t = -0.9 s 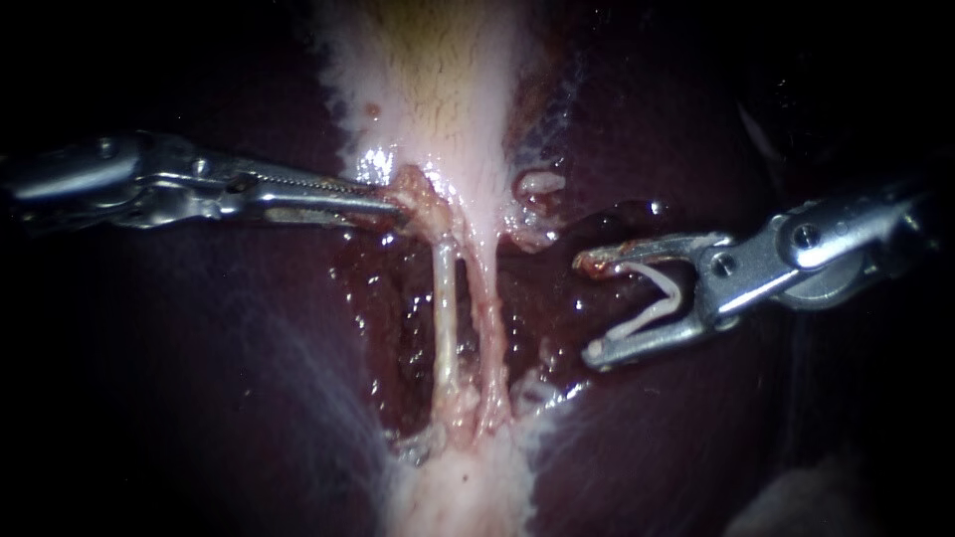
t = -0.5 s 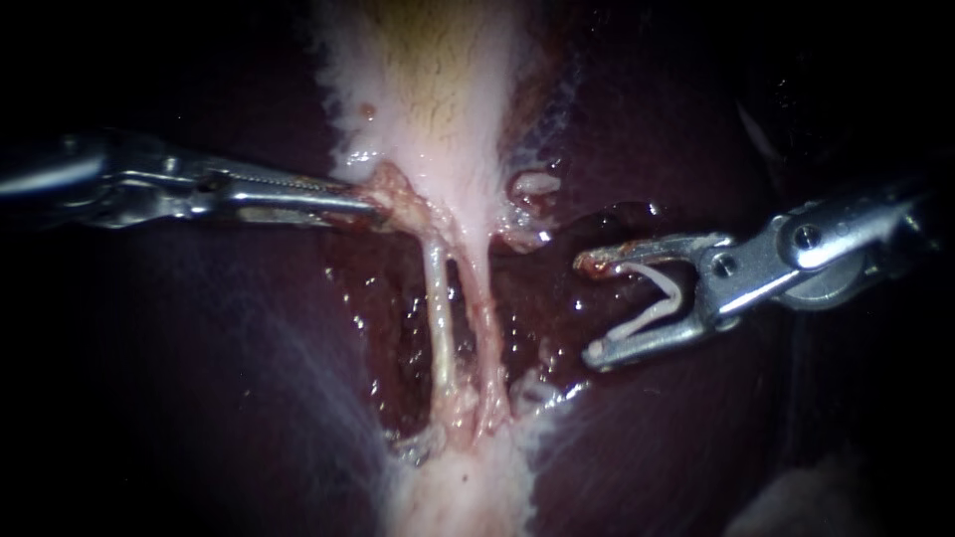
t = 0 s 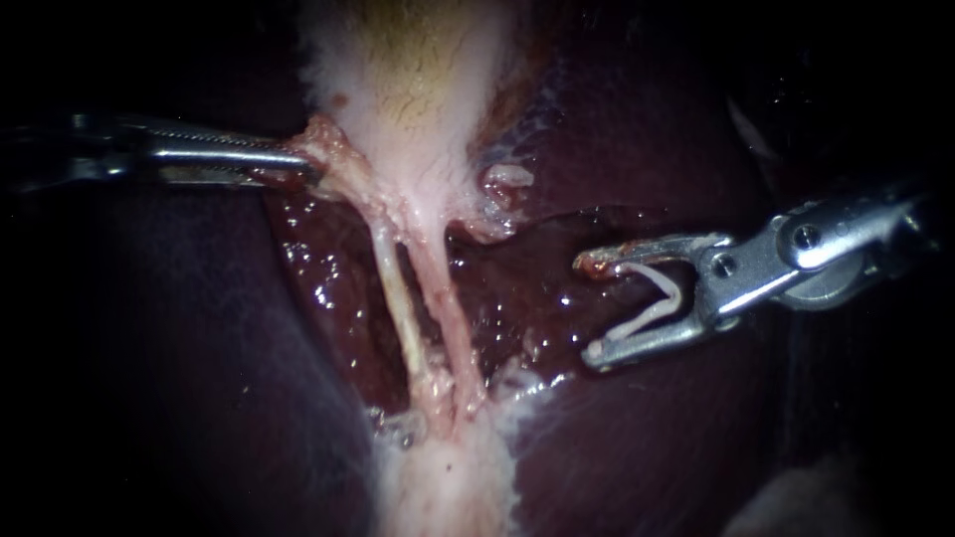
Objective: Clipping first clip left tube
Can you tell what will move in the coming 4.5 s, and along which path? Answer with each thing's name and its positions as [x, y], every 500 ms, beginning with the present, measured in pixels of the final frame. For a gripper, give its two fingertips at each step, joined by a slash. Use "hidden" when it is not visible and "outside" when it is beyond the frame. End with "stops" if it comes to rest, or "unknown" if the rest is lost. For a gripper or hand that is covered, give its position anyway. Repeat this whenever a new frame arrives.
white surgical clip: [639, 306] [600, 306] [515, 324] [488, 334] [461, 344] [419, 380] [404, 430] [394, 439] [383, 439] [384, 436]
pale yellowish tube: [403, 313] [401, 313] [401, 315] [401, 315] [400, 316] [396, 321] [387, 340] [380, 350] [378, 346] [383, 342]
right gripper: [576, 264]/[586, 358] [542, 261]/[543, 355] [463, 285]/[454, 373] [441, 297]/[433, 382] [419, 309]/[411, 392] [376, 350]/[370, 433] [349, 406]/[363, 485] [335, 421]/[351, 493] [331, 430]/[338, 470] [338, 433]/[340, 453]

